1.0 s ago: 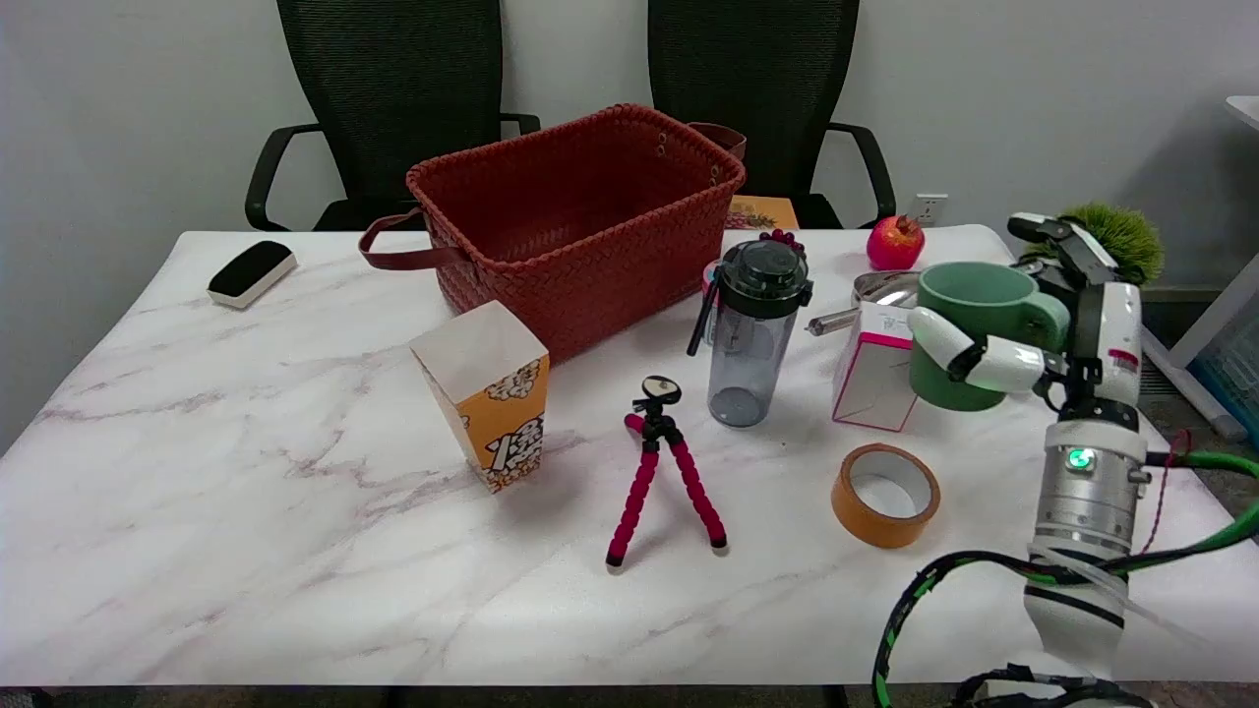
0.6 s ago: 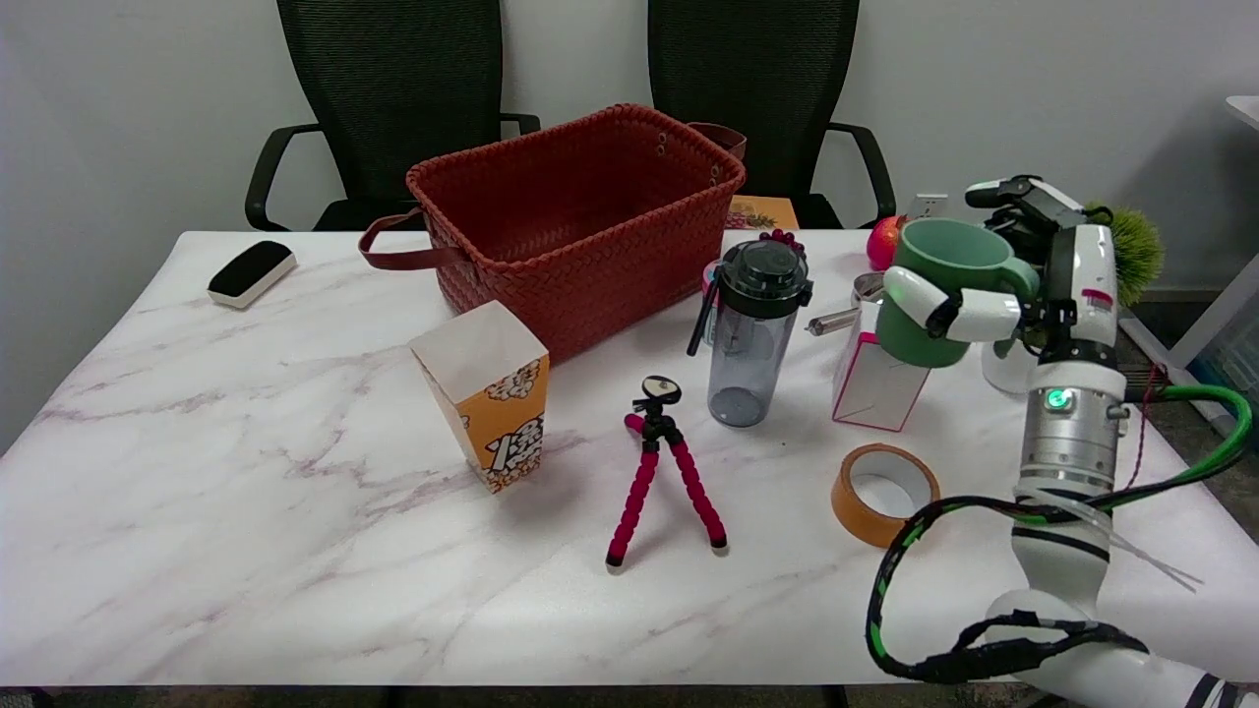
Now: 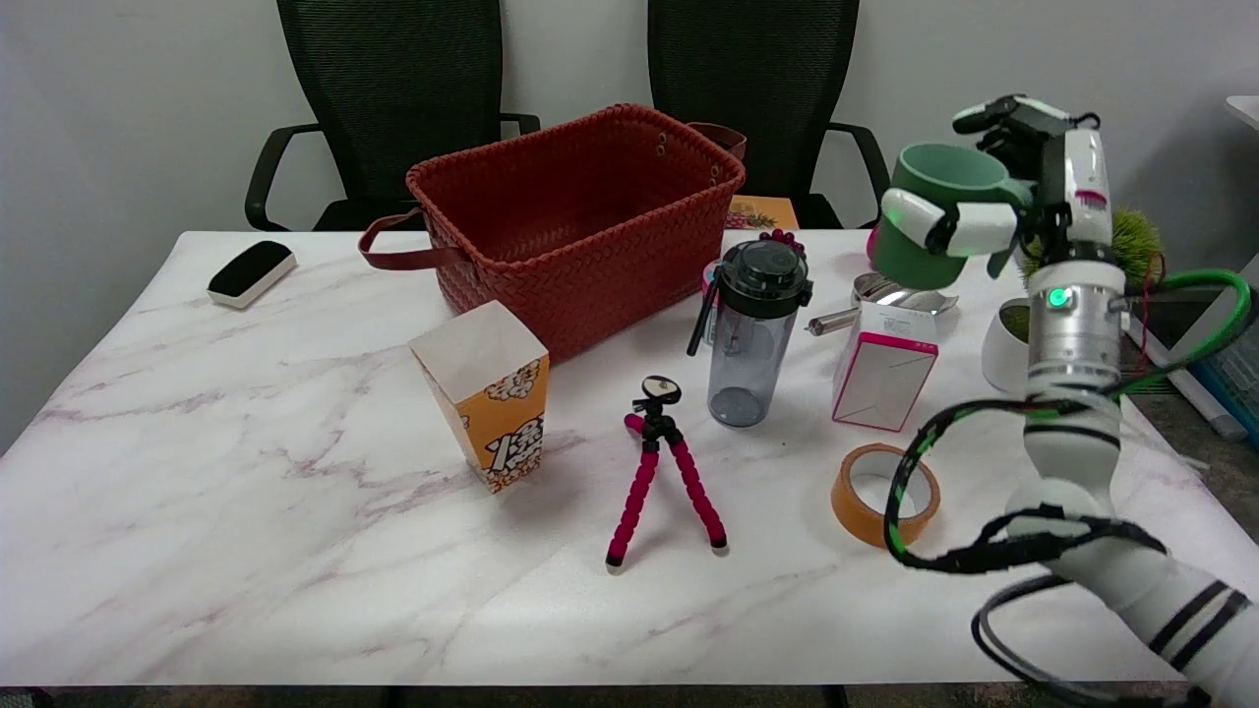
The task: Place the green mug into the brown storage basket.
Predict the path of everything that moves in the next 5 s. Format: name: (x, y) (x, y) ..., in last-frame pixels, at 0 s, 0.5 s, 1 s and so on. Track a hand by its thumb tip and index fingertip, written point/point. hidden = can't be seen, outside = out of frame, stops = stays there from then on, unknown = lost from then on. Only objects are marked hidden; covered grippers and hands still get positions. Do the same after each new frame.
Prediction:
green mug: (942, 214) (893, 136) (815, 104) (735, 94) (658, 90) (611, 121) (585, 174) (558, 227) (553, 249) stops
white five-fingered robot hand: (889, 203)/(958, 124) (842, 127)/(897, 42) (764, 98)/(809, 10) (686, 90)/(723, 1) (613, 90)/(644, 0) (576, 96)/(609, 0) (562, 106)/(605, 0) (548, 116)/(601, 0) (556, 85)/(647, 0) (631, 47)/(763, 0) (737, 107)/(881, 0)

